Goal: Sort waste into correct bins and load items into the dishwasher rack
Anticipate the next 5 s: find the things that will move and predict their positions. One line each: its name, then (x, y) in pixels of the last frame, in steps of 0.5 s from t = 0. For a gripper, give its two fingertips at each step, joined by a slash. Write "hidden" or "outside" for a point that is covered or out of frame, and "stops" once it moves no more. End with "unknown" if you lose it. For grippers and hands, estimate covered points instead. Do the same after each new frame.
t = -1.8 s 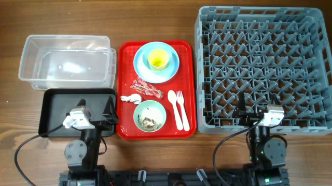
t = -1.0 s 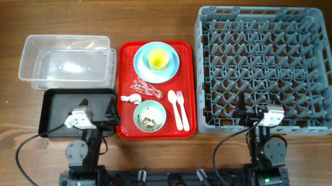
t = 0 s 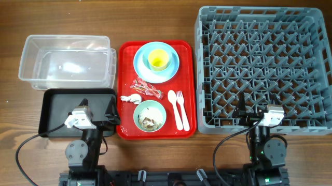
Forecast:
robot's left gripper: (86, 99)/(112, 97) (86, 99)/(112, 97) (86, 99)/(112, 97) (86, 99)/(112, 97) (90, 90)/(117, 97) (97, 73)/(124, 85) (122, 75)/(139, 76) (124, 93)/(145, 83) (127, 98)/(137, 90) (130, 104)/(139, 97) (135, 100)/(135, 99)

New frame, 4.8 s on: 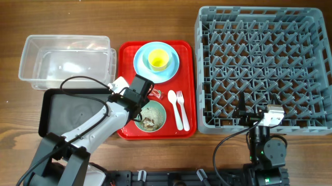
red candy wrapper: (146, 88) (146, 88) (146, 88) (146, 88) (146, 88) (146, 88) (146, 88) (146, 88) (141, 81) (135, 72) (124, 65)
robot's left gripper: (134, 101)/(136, 99) (135, 84)/(135, 84) (87, 62)/(88, 61) (78, 63)/(92, 44) (119, 80)/(131, 72) (134, 92)/(147, 86) (136, 92)/(149, 85) (138, 93)/(150, 88) (142, 90)/(142, 90) (123, 67)/(123, 67) (70, 59)/(70, 59)

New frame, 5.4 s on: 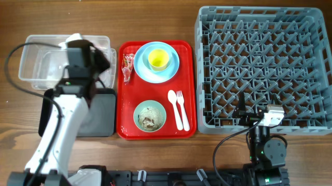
yellow cup: (158, 59) (158, 59) (155, 62) (153, 64) (153, 64) (153, 64) (156, 63) (158, 62) (161, 60) stops
robot's left gripper: (94, 60)/(106, 53) (124, 79)/(136, 78) (130, 73)/(139, 74) (128, 75)/(137, 77) (127, 72)/(135, 73) (127, 75)/(130, 75) (129, 75)/(133, 76) (130, 74)/(137, 75) (127, 75)/(135, 76) (130, 76)/(130, 76) (124, 71)/(134, 72)

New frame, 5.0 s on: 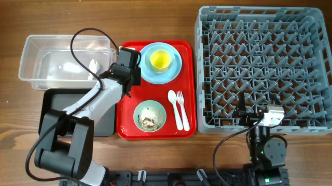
green bowl: (150, 116) (149, 116) (149, 116) (149, 116) (149, 116) (149, 116) (149, 116) (149, 116) (149, 116) (148, 115) (127, 100)
rice and food scraps: (150, 119) (149, 119) (149, 119) (149, 119) (149, 119) (149, 119) hidden hidden hidden hidden (128, 103)
robot's left gripper: (124, 71)/(134, 72) (121, 74)/(130, 74) (128, 75)/(128, 75) (109, 52)/(109, 52) (69, 68)/(77, 58) (101, 63)/(105, 60) (158, 103)/(161, 103) (165, 116)/(171, 117) (163, 116)/(168, 116) (163, 117)/(163, 117) (141, 89)/(141, 89)

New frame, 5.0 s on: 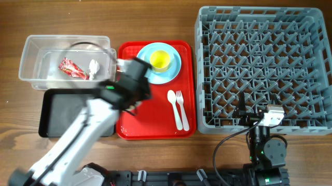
green bowl: (127, 100) (89, 100) (80, 99) (72, 99) (71, 98) (72, 96) (68, 96) (85, 98) (126, 101) (133, 103) (134, 104)
rice and food scraps: (128, 103) (86, 103) (78, 110) (74, 117) (73, 121) (73, 121) (72, 120) (72, 119) (71, 117) stops
robot's left gripper: (141, 89)/(141, 89) (94, 85)/(94, 85) (79, 87)/(79, 87) (66, 92)/(66, 92) (65, 92)/(65, 92) (64, 92)/(64, 92) (59, 92)/(59, 92) (74, 87)/(74, 87) (139, 91)/(139, 91) (145, 100)/(146, 100) (144, 98)/(155, 96)

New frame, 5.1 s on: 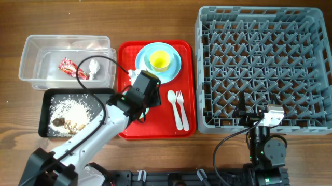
white plastic spoon: (175, 109) (175, 109) (175, 109) (175, 109) (175, 109) (175, 109) (173, 108) (170, 106) (182, 84) (225, 66) (223, 73)
robot's left gripper: (143, 95)/(157, 93) (102, 64)/(123, 50) (75, 70)/(88, 49) stops
robot's right gripper: (243, 92)/(272, 95) (245, 91)/(274, 94) (244, 81)/(268, 85) (209, 59)/(231, 60) (182, 90)/(190, 87) (167, 109)/(175, 106) (169, 111)/(175, 107) (170, 108)/(171, 107) (183, 71)/(184, 71) (225, 59)/(226, 59) (217, 63)/(226, 62)

